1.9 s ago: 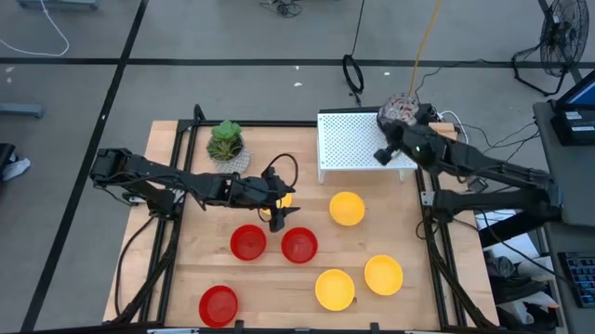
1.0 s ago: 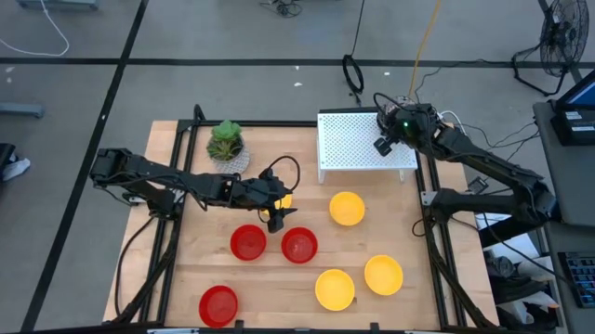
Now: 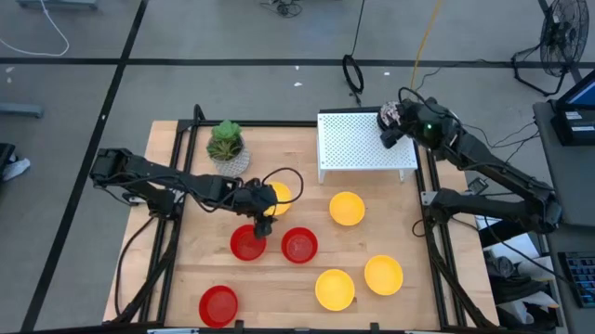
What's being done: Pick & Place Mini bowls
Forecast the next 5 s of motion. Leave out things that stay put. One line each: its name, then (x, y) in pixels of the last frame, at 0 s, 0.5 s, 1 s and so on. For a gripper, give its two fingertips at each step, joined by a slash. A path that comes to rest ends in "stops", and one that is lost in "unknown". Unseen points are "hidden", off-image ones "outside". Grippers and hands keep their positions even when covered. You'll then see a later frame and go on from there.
yellow mini bowl: (274, 199) (273, 198) (273, 197) (273, 192) (303, 161) (328, 132) (329, 127) stops
robot's left gripper: (273, 204)/(277, 219) (271, 204)/(274, 219) (270, 208)/(271, 215) (274, 211)/(274, 211) (306, 177)/(306, 177) (332, 145)/(332, 145) (334, 138)/(334, 139) (334, 138)/(334, 139) (334, 137)/(335, 139) (325, 128)/(325, 130) (317, 136)/(317, 138)
robot's right gripper: (386, 113)/(395, 106) (372, 125)/(379, 116) stops

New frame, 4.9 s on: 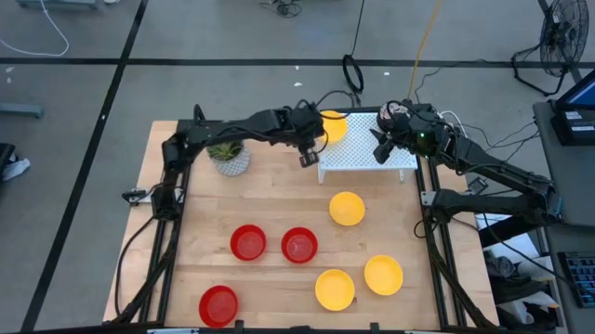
yellow mini bowl: (347, 209) (347, 209) (347, 209) (347, 209) (348, 209) (348, 191) (347, 145) (344, 117) (339, 117) (337, 123) (337, 125)
robot's left gripper: (311, 138)/(312, 140) (313, 140)/(314, 142) (295, 180)/(295, 182) (287, 202)/(287, 204) (280, 213)/(280, 215) (277, 216)/(278, 219) (279, 214)/(279, 217) (305, 217)/(305, 219) (333, 212)/(333, 215) (327, 206)/(327, 208) (323, 207)/(323, 209)
robot's right gripper: (371, 128)/(378, 120) (370, 136)/(376, 127) (357, 188)/(359, 179) (353, 235)/(351, 226) (351, 232)/(350, 221) (347, 225)/(347, 225) (339, 173)/(339, 173) (334, 132)/(334, 132) (331, 132)/(331, 132) (329, 135)/(330, 133) (334, 136)/(338, 128)

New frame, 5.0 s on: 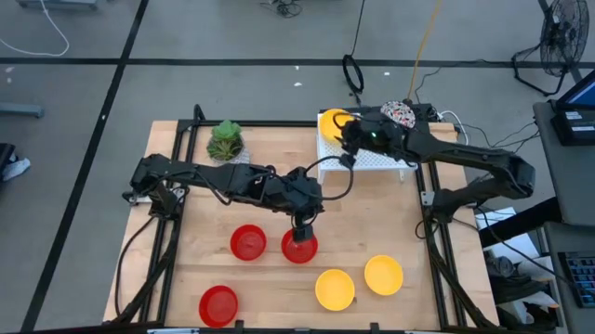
yellow mini bowl: (383, 275) (383, 275) (383, 275) (383, 275) (381, 274) (378, 273) (378, 272) (376, 275) (355, 254) (342, 176) (346, 120)
robot's left gripper: (323, 207)/(323, 209) (334, 221)/(333, 223) (312, 258)/(311, 260) (307, 259)/(306, 261) (307, 257)/(307, 260) (306, 257)/(306, 260) (307, 255)/(306, 258) (306, 255)/(306, 257) (290, 236)/(290, 238) (269, 215)/(269, 218) (263, 189)/(264, 191)
robot's right gripper: (334, 136)/(338, 128) (356, 185)/(357, 178) (368, 244)/(368, 238) (371, 260)/(370, 254) (375, 268)/(372, 261) (372, 270)/(369, 263) (369, 259)/(367, 252) (368, 262)/(368, 262) (349, 237)/(349, 237) (341, 160)/(341, 160) (352, 108)/(352, 108)

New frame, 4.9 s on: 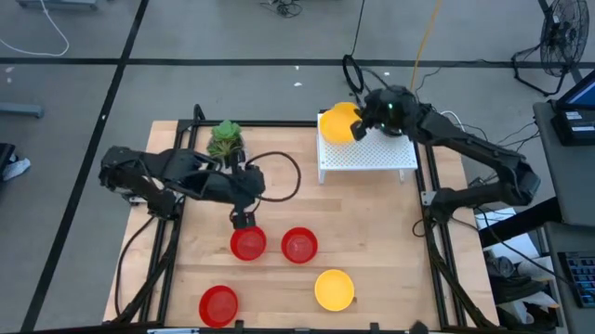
yellow mini bowl: (335, 289) (335, 289) (335, 289) (335, 289) (335, 289) (335, 289) (335, 285) (336, 279) (336, 272) (342, 212) (351, 126)
robot's left gripper: (263, 190)/(263, 192) (263, 187)/(263, 189) (262, 187)/(262, 189) (262, 188)/(262, 191) (258, 204)/(258, 206) (257, 222)/(258, 224) (258, 231)/(258, 233) (256, 233)/(257, 235) (257, 230)/(258, 232) (258, 224)/(259, 227) (259, 221)/(260, 223)
robot's right gripper: (355, 110)/(355, 110) (349, 109)/(349, 109) (347, 105)/(353, 100) (343, 177)/(344, 171) (345, 264)/(342, 256) (350, 309)/(345, 299) (348, 309)/(343, 300) (343, 302)/(342, 301) (347, 305)/(347, 305) (334, 217)/(334, 217) (339, 137)/(339, 137)

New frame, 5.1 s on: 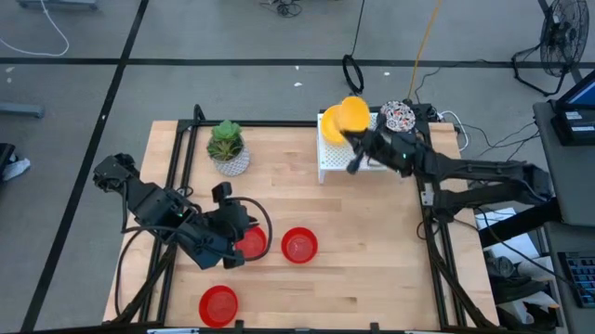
yellow mini bowl: (352, 115) (352, 107) (349, 111) (342, 122) stops
red mini bowl: (248, 242) (248, 242) (248, 242) (248, 242) (248, 242) (248, 242) (248, 242) (248, 242) (250, 241) (275, 239) (286, 242)
robot's left gripper: (259, 220)/(260, 223) (263, 207)/(264, 210) (265, 199)/(266, 201) (265, 199)/(266, 201) (265, 205)/(265, 207) (266, 235)/(266, 237) (258, 246)/(262, 253) (254, 252)/(260, 263) (254, 255)/(256, 259) (273, 252)/(273, 252) (287, 257)/(287, 257)
robot's right gripper: (341, 131)/(341, 131) (341, 119)/(341, 119) (337, 126)/(337, 126) (334, 131)/(335, 129) (336, 129)/(341, 121) (332, 159)/(334, 150) (332, 177)/(333, 167) (332, 184)/(332, 175) (332, 184)/(332, 175) (335, 212)/(333, 203) (322, 245)/(319, 236)

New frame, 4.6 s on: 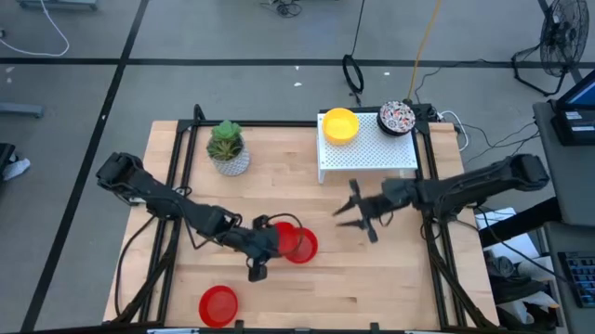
red mini bowl: (282, 238) (287, 243) (292, 247) (297, 250) (300, 249) (331, 199) (363, 154) (364, 152) stops
robot's left gripper: (280, 255)/(280, 255) (289, 259)/(289, 259) (289, 265)/(289, 265) (289, 267)/(289, 267) (300, 252)/(299, 261) (302, 242)/(300, 256) (301, 242)/(300, 256) (298, 242)/(297, 256) (294, 247)/(293, 261) (290, 263)/(286, 277) (291, 252)/(287, 266)
robot's right gripper: (335, 223)/(332, 214) (317, 247)/(313, 238) (305, 263)/(300, 255) (306, 267)/(306, 267) (309, 268)/(309, 268) (331, 218)/(331, 218) (354, 170)/(354, 170) (356, 162)/(356, 162) (355, 165)/(359, 158) (352, 183)/(353, 175) (348, 194)/(348, 185)

